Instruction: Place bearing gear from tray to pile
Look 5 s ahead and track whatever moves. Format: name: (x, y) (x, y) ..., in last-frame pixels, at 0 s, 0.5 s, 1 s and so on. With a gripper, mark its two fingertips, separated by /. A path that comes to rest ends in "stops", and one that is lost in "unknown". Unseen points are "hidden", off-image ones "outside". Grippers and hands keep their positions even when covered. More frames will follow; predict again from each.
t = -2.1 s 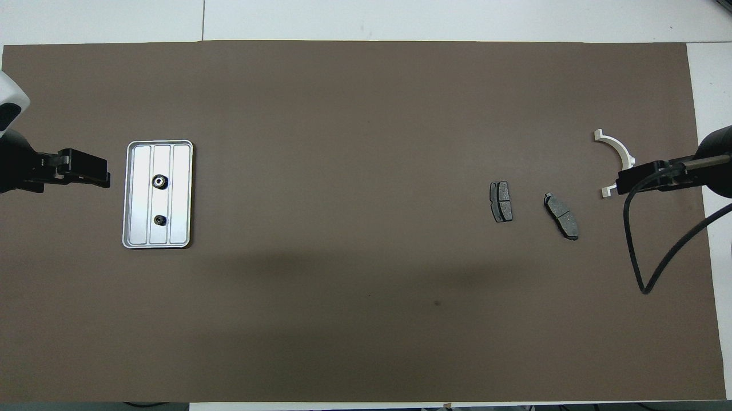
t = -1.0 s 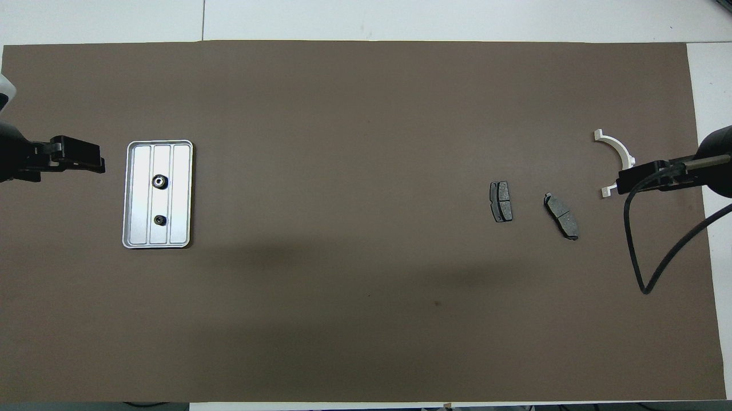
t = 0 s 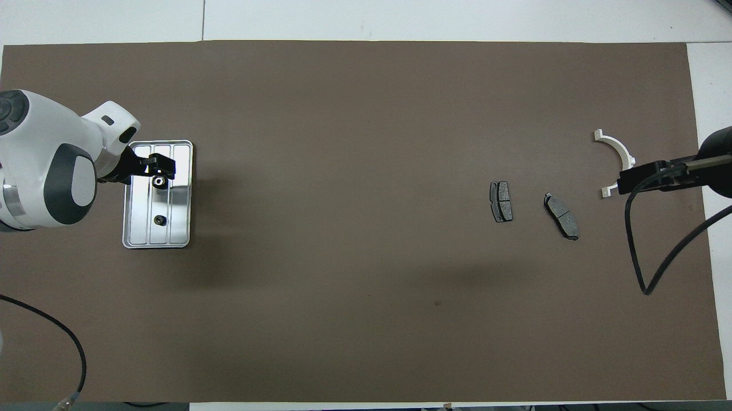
larger black bearing gear: (160, 182) (160, 182) (160, 182) (160, 182) hidden hidden hidden (323, 193) stops
robot's left gripper: (169, 174)/(129, 179) (174, 182)/(138, 187) (173, 183)/(145, 186) (166, 182)/(151, 184) (195, 155)/(181, 158) (315, 168)/(301, 173) (329, 189)/(315, 194) (328, 184)/(299, 193) (244, 199)/(202, 203) (184, 207)/(150, 207) (169, 216)/(144, 217)
robot's right gripper: (688, 179)/(623, 185) (689, 179)/(624, 186) (687, 179)/(622, 186) (687, 180)/(622, 187) (685, 180)/(620, 187) (685, 180)/(620, 187) (685, 180)/(621, 187) (681, 184)/(617, 191) (589, 189)/(529, 189) (437, 204)/(389, 192) (375, 198)/(334, 183)

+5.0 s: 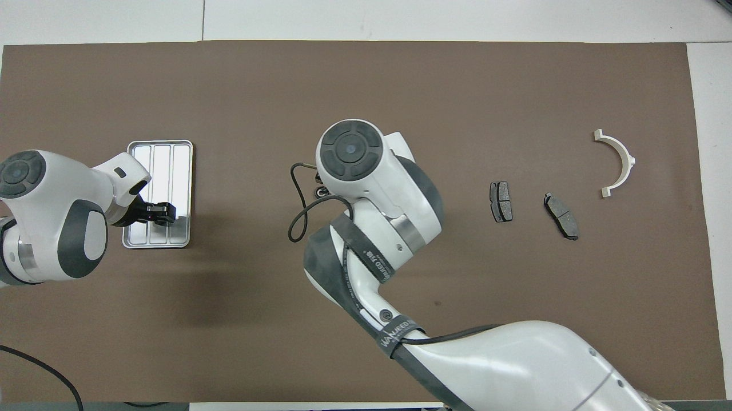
smaller black bearing gear: (160, 220) (160, 220) (160, 220) (159, 218) (148, 204) (141, 195) (142, 194) (168, 189) (230, 177) hidden hidden
robot's left gripper: (170, 215)/(142, 216) (171, 216)/(146, 217) (169, 217)/(149, 218) (165, 217)/(155, 218) (149, 202)/(138, 202) (143, 197)/(132, 198) (143, 197)/(132, 198) (147, 194)/(136, 195) (209, 182)/(198, 184) (321, 184)/(311, 187) (327, 197)/(318, 199)
robot's right gripper: (382, 198)/(340, 184) (346, 190)/(308, 175) (339, 197)/(302, 184) (341, 196)/(304, 185) (341, 200)/(304, 191) (334, 198)/(313, 192) (331, 196)/(317, 193) (345, 192)/(331, 189) (499, 129)/(479, 132) (561, 116)/(545, 120) (551, 125)/(537, 128)

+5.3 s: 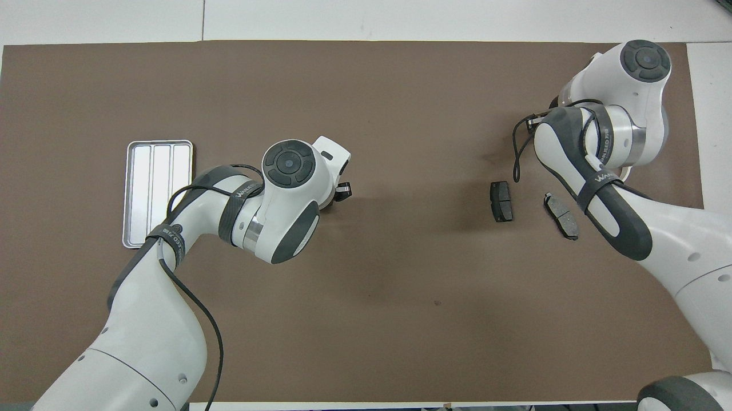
robot's left gripper: (327, 198)/(317, 201) (275, 164)/(234, 177) (151, 180)/(98, 193) (122, 187)/(68, 202) (101, 188)/(44, 203) (96, 192)/(37, 205) stops
robot's right gripper: (549, 127)/(535, 129) (556, 129)/(530, 134) (469, 158)/(421, 154) (369, 213)/(327, 199) (351, 208)/(313, 195) (348, 212)/(311, 200) (341, 206)/(315, 198) (337, 203)/(318, 197) (333, 201)/(324, 198) (424, 145)/(412, 145) (484, 125)/(474, 127)

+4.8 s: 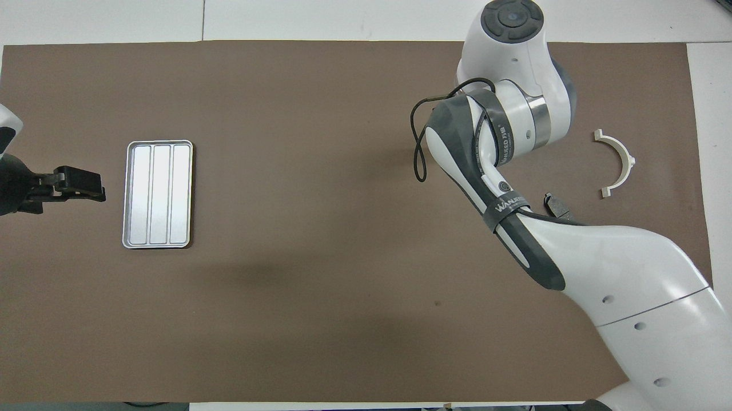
robot's right gripper: (469, 128)/(458, 129) (505, 128)/(495, 130) (511, 130)/(497, 133) (524, 125)/(486, 133) (529, 123)/(490, 131) (551, 116)/(509, 125) (597, 131)/(548, 142) (683, 197)/(619, 210) (690, 208)/(626, 218) (700, 184)/(634, 195) (696, 184)/(630, 195)

